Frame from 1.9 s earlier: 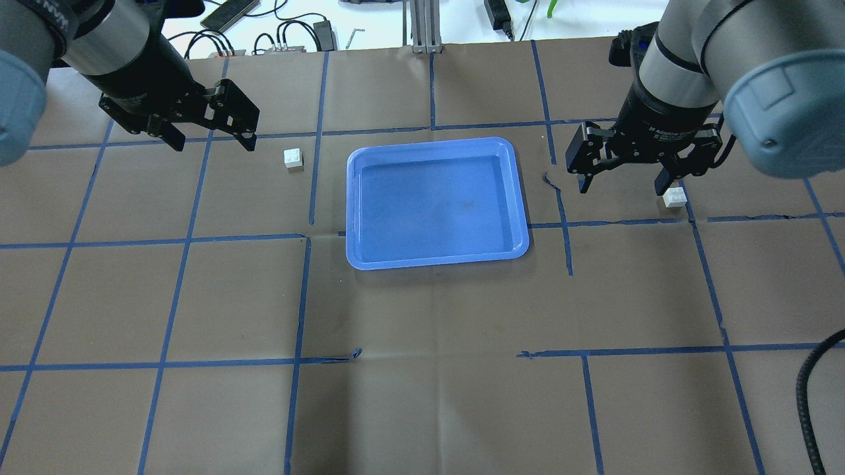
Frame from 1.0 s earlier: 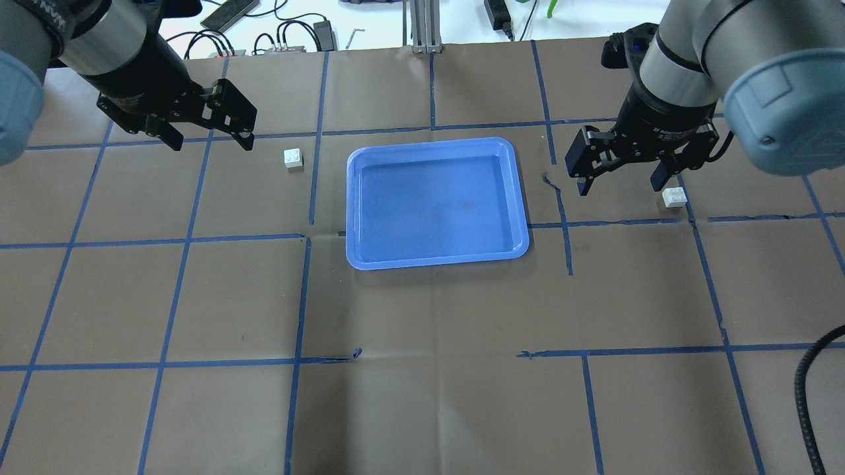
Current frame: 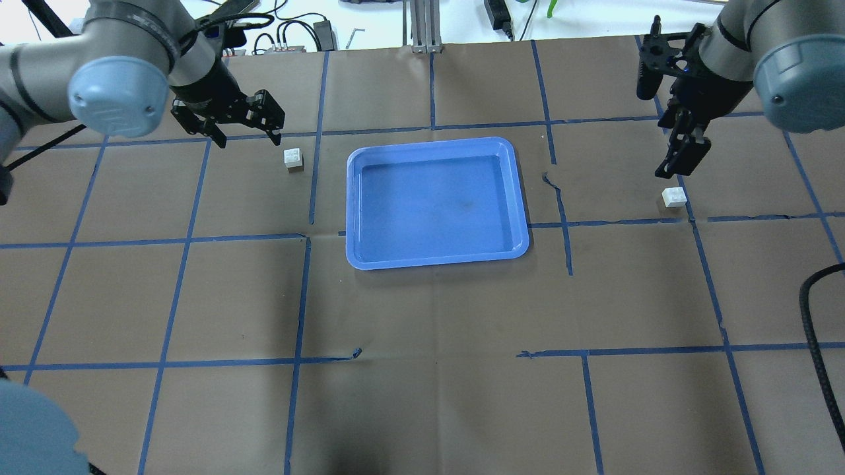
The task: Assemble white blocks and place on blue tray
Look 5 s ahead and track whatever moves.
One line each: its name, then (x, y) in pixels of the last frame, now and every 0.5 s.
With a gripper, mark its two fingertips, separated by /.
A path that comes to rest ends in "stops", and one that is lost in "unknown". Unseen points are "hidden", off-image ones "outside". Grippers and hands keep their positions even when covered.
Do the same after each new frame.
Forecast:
small white block: (293, 158) (293, 158) (293, 158) (287, 158) (288, 157) (337, 162) (394, 181) (409, 193) (415, 201) (421, 209) (422, 211)
small white block: (673, 197) (673, 197) (673, 197) (673, 197) (673, 197) (673, 191) (676, 177) (674, 162) (654, 160) (634, 159) (600, 161)
robot's left gripper: (229, 144)/(278, 141) (251, 160)/(294, 155) (264, 161)/(304, 156) (277, 161)/(297, 160) (281, 157)/(297, 159) (332, 153)/(344, 163) (392, 174)/(397, 190) (417, 194)/(418, 209) (422, 203)/(423, 221) (418, 179)/(419, 217) (375, 167)/(379, 209)
robot's right gripper: (664, 172)/(665, 127) (701, 148)/(686, 107) (690, 180)/(675, 140) (685, 204)/(670, 167) (685, 209)/(669, 174) (678, 200)/(671, 184) (685, 184)/(679, 169) (665, 155)/(661, 139) (640, 166)/(636, 149) (636, 168)/(632, 151) (608, 170)/(604, 153)

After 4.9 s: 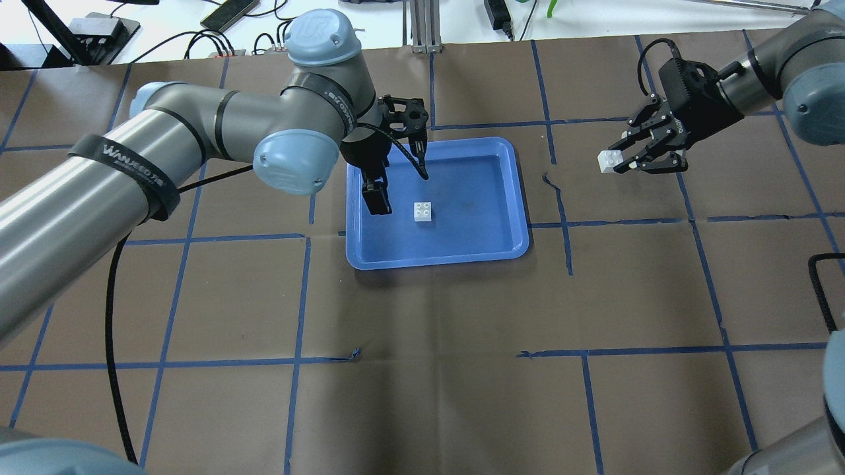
small white block: (610, 161) (530, 161) (459, 191) (451, 206) (442, 210) stops
robot's left gripper: (382, 167)/(385, 209) (326, 161)/(332, 208) (288, 153)/(312, 198) (230, 147)/(289, 167) (214, 160)/(283, 153) stops
robot's right gripper: (616, 170)/(611, 153) (534, 171)/(531, 154) (461, 197)/(460, 180) (453, 215)/(452, 199) (445, 218)/(445, 203) stops

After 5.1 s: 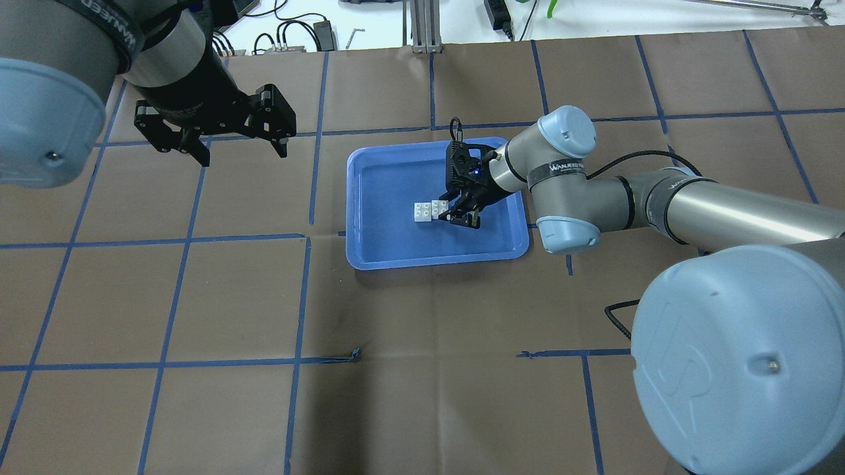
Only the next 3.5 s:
robot's right gripper: (442, 217)/(443, 202) (442, 218)/(442, 201) (441, 221)/(442, 198) (438, 222)/(439, 195) (442, 215)/(448, 175) (465, 193)/(489, 159) (528, 164)/(579, 145) (567, 151)/(635, 145)

